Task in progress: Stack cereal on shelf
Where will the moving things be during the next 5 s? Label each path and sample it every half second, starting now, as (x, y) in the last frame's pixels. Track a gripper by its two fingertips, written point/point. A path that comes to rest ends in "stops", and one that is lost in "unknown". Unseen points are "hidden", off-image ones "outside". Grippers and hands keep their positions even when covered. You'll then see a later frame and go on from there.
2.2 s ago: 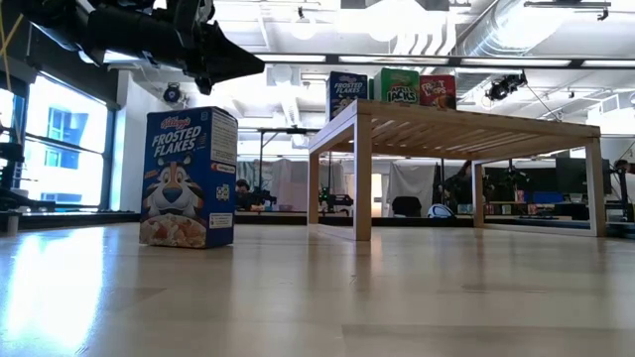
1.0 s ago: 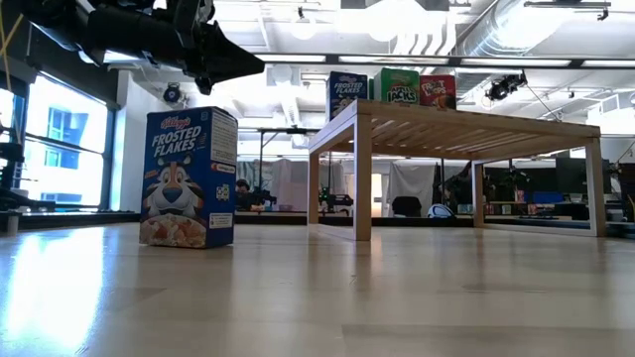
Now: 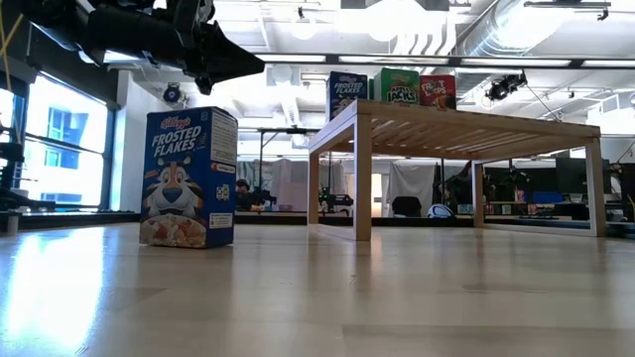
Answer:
blue Frosted Flakes box: hidden (415, 2) (365, 8) (393, 49) (400, 59) (392, 65) (397, 62) (402, 60) (409, 63) (415, 77) (409, 78)
robot's left gripper: (268, 50)/(268, 49) (268, 51)/(268, 49) (268, 51)/(268, 49) (277, 62)/(277, 60) (277, 60)/(278, 59) (278, 58)/(278, 56) stops
robot's right gripper: outside outside outside/(387, 1) (412, 36)/(407, 43) (418, 44)/(413, 50) (403, 59)/(398, 63) (412, 66)/(408, 69) (427, 44)/(422, 50) (423, 51)/(419, 58) (405, 55)/(403, 62) (400, 55)/(398, 60)

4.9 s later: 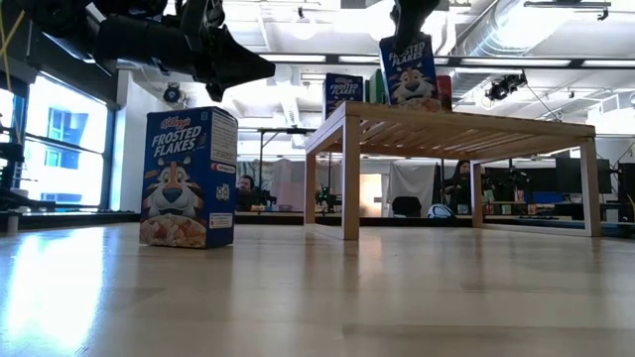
blue Frosted Flakes box: (410, 77) (408, 79) (407, 80) (407, 80) (399, 80) (378, 80) (358, 79) (352, 78) (352, 79) (351, 83) (350, 87)
robot's left gripper: (279, 54)/(279, 52) (279, 52)/(279, 50) (279, 52)/(279, 51) (279, 54)/(279, 52) (308, 70)/(308, 68) (321, 61)/(322, 59) (325, 47)/(325, 46) (342, 45)/(342, 43) (346, 62)/(347, 61) (342, 78)/(343, 77) (339, 90)/(340, 89)
robot's right gripper: (400, 54)/(398, 59) (401, 58)/(400, 62) (400, 0)/(398, 9) (449, 38)/(449, 39) (430, 97)/(430, 97) (401, 101)/(401, 101) (380, 94)/(380, 94) (379, 89)/(379, 89) (369, 80)/(369, 80) (356, 107)/(356, 107) (355, 105)/(355, 105)

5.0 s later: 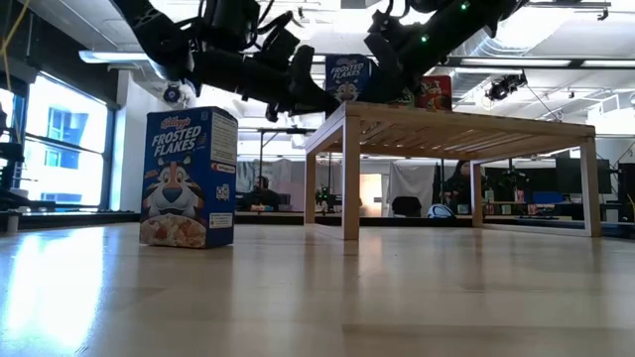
robot's left gripper: (339, 90)/(340, 89) (339, 93)/(340, 92) (336, 95)/(338, 94) (335, 98)/(337, 97) (338, 84)/(339, 83) (327, 55)/(328, 54) (327, 58)/(328, 57) (330, 84)/(330, 84) stops
robot's right gripper: (355, 105)/(355, 105) (359, 109)/(359, 109) (358, 109)/(358, 109) (359, 109)/(359, 109) (361, 109)/(361, 109) (361, 109)/(361, 109) (360, 91)/(360, 91) (387, 45)/(387, 45) stops

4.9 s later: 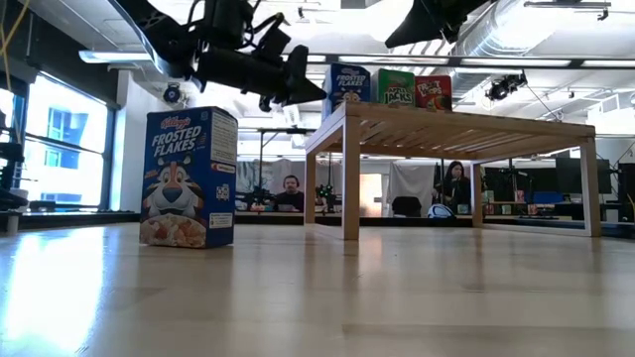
blue Frosted Flakes box: (189, 178) (189, 178) (189, 178) (189, 178) (189, 178) (189, 177) (187, 177) (222, 125) (285, 72) (334, 73) (337, 77)
robot's left gripper: (328, 81)/(329, 81) (325, 62)/(325, 62) (301, 38)/(301, 38) (246, 53)/(244, 46) (200, 64)/(181, 40) (206, 99)/(182, 82) (201, 122)/(173, 112) (213, 94)/(204, 87) (284, 22)/(286, 14) (323, 44)/(326, 39) (330, 46)/(334, 39)
robot's right gripper: (387, 44)/(387, 44) (392, 53)/(392, 53) (378, 13)/(378, 13) outside outside outside outside stops

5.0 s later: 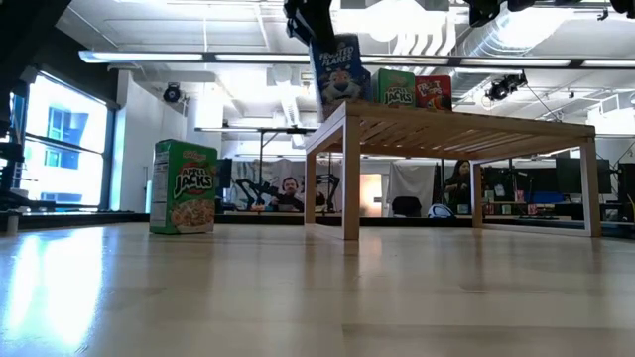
blue Frosted Flakes box: (337, 77) (330, 80) (348, 73) (352, 78) (358, 78) (355, 82) stops
robot's left gripper: (330, 46)/(334, 39) (339, 42)/(344, 34) (352, 35)/(356, 29) (358, 42)/(364, 35) (365, 35)/(372, 27) (357, 47)/(365, 38) (356, 11)/(362, 1) (354, 28)/(356, 26) (292, 47)/(294, 44) (247, 48)/(248, 45) (228, 77)/(229, 74)

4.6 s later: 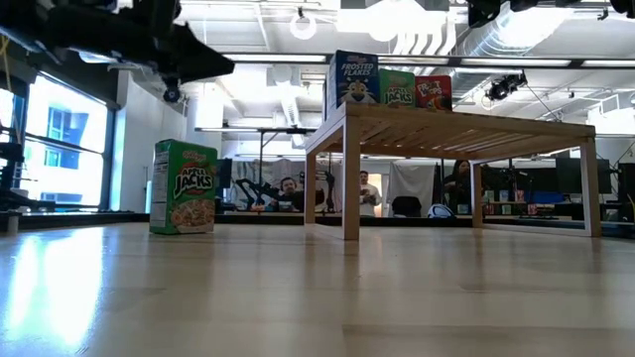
robot's left gripper: (239, 52)/(239, 49) (226, 84)/(227, 81) (216, 96)/(218, 94) stops
robot's right gripper: outside outside outside outside outside (413, 21)/(413, 21) (325, 17)/(325, 17) outside outside outside outside

